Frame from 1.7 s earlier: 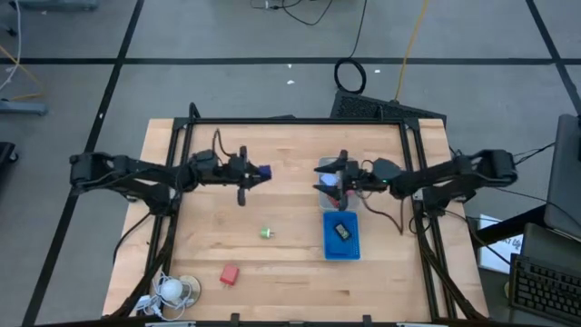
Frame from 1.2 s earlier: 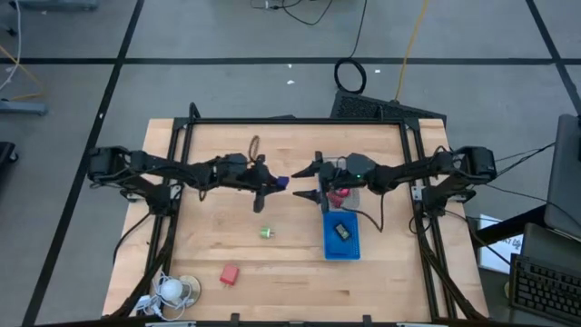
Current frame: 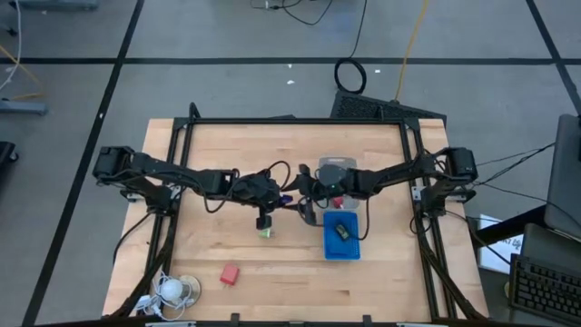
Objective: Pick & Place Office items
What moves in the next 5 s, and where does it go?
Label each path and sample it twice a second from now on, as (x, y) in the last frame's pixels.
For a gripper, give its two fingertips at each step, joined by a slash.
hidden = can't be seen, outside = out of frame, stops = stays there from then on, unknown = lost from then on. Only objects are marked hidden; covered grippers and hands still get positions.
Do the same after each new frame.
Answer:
dark blue rectangular eraser: (285, 199) (285, 200) (285, 200) (282, 213) (285, 213) (285, 213) (285, 213) (285, 213) (285, 215) hidden hidden
robot's left gripper: (284, 201)/(285, 205) (284, 201)/(285, 205) (284, 201)/(284, 205) (280, 197)/(280, 206) (278, 197)/(278, 206) (282, 200)/(283, 209) (284, 198)/(287, 215) (285, 201)/(283, 220) (290, 206)/(286, 222) (289, 209)/(286, 221) (287, 212)/(286, 216)
robot's right gripper: (283, 207)/(281, 192) (283, 207)/(282, 195) (283, 204)/(282, 198) (286, 201)/(286, 201) (289, 213)/(288, 203) (293, 212)/(291, 195) (303, 209)/(301, 192) stops

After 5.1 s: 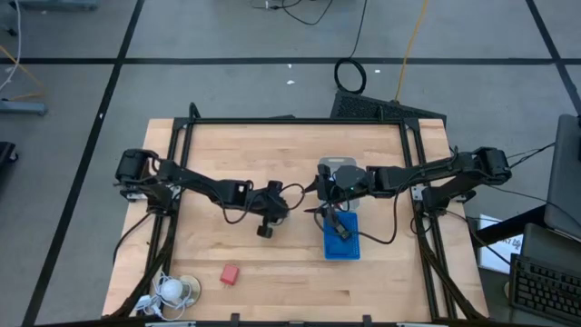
dark blue rectangular eraser: hidden hidden hidden (280, 190) (289, 191) (291, 192) (293, 192) (303, 200) (336, 225) (343, 233) (345, 237)
robot's left gripper: (287, 212)/(287, 215) (286, 201)/(285, 204) (270, 180)/(270, 183) (279, 189)/(278, 193) (289, 192)/(289, 196) (290, 192)/(290, 196) (290, 186)/(289, 196) (267, 181)/(265, 196) (239, 183)/(236, 197) (237, 184)/(236, 196) (234, 181)/(234, 192)
robot's right gripper: (305, 209)/(303, 193) (308, 200)/(308, 184) (299, 188)/(301, 172) (294, 195)/(294, 177) (294, 199)/(293, 181) (294, 197)/(293, 190) (294, 196)/(293, 192) (306, 202)/(305, 199) (339, 229)/(338, 225) (348, 236)/(347, 233) (346, 240)/(345, 237)

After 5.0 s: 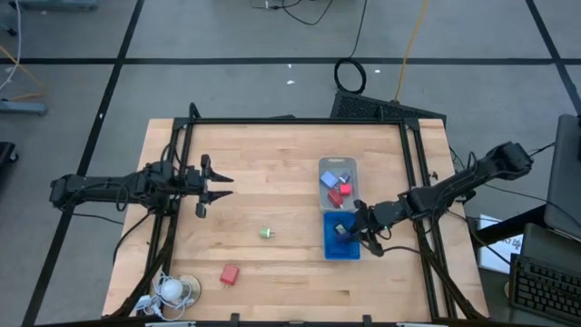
robot's left gripper: (234, 181)/(234, 192) (234, 180)/(234, 193) (234, 179)/(233, 191) (236, 180)/(235, 192) (241, 189)/(239, 200) (240, 224)/(240, 236) (232, 260)/(238, 270) (230, 283)/(233, 295) (224, 271)/(224, 285) (222, 254)/(223, 266) (217, 237)/(224, 247)
robot's right gripper: (346, 240)/(345, 237) (345, 243)/(343, 237) (339, 240)/(336, 232) (333, 225)/(329, 216) (328, 209)/(326, 198) (329, 201)/(327, 187) (339, 186)/(339, 171) (340, 186)/(340, 171) stops

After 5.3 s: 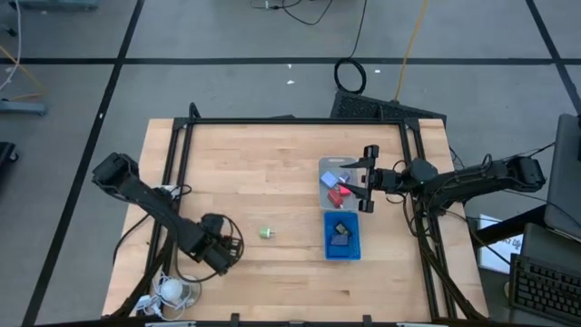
red USB wall charger: hidden hidden hidden hidden (216, 252) hidden hidden hidden hidden hidden (267, 204)
robot's left gripper: (210, 239)/(223, 242) (211, 245)/(225, 248) (220, 245)/(232, 247) (220, 246)/(233, 249) (209, 247)/(223, 252) (207, 244)/(221, 250) (206, 245)/(220, 250) (208, 248)/(222, 253) (211, 253)/(221, 256) (219, 248)/(226, 252) (243, 220)/(248, 224)

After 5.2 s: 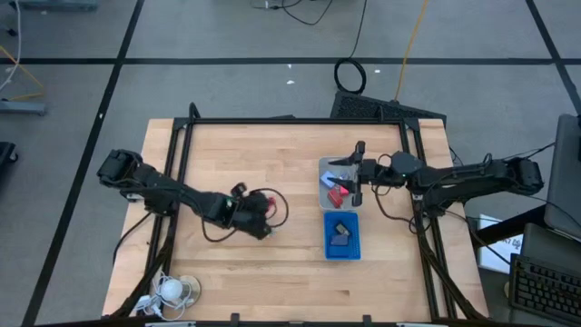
red USB wall charger: (267, 204) (286, 178) (296, 171) (297, 170) (299, 175) (300, 177) (300, 178) (300, 178) (300, 178) (305, 179) (312, 179)
robot's left gripper: (263, 202)/(266, 208) (286, 174)/(288, 179) (299, 170)/(299, 176) (300, 169)/(299, 176) (303, 175)/(302, 182) (305, 178)/(304, 185) (305, 179)/(304, 186) (305, 179)/(304, 186) (305, 177)/(304, 185) (305, 172)/(304, 186) (285, 160)/(285, 175)
robot's right gripper: (328, 177)/(329, 164) (327, 169)/(329, 158) (315, 167)/(317, 156) (311, 175)/(312, 162) (306, 183)/(306, 166) (294, 186)/(295, 170) (295, 186)/(295, 173) (295, 183)/(295, 175) (295, 183)/(295, 176) (297, 183)/(297, 176) (308, 179)/(308, 172)

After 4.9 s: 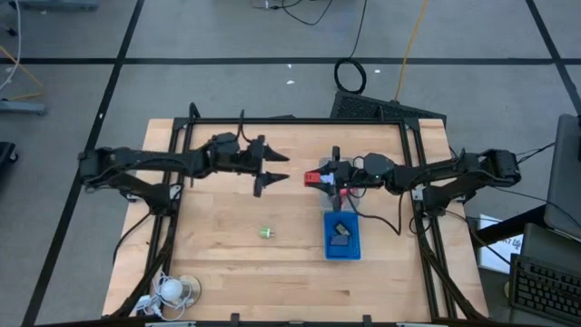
red USB wall charger: (311, 179) (318, 182) (324, 185) (329, 190) (329, 195) stops
robot's left gripper: (290, 160)/(290, 175) (253, 149)/(256, 164) (243, 141)/(248, 154) (243, 141)/(248, 154) (243, 141)/(248, 154) (243, 141)/(248, 154) (243, 141)/(248, 154) (243, 141)/(248, 154) (258, 179)/(258, 192) (265, 216)/(263, 232) (266, 223)/(264, 238)
robot's right gripper: (306, 182)/(306, 175) (326, 167)/(328, 161) (327, 179)/(329, 174) (324, 195)/(327, 190) (324, 196)/(326, 191) (324, 197)/(327, 190) (320, 195)/(323, 186) (319, 180)/(320, 169) stops

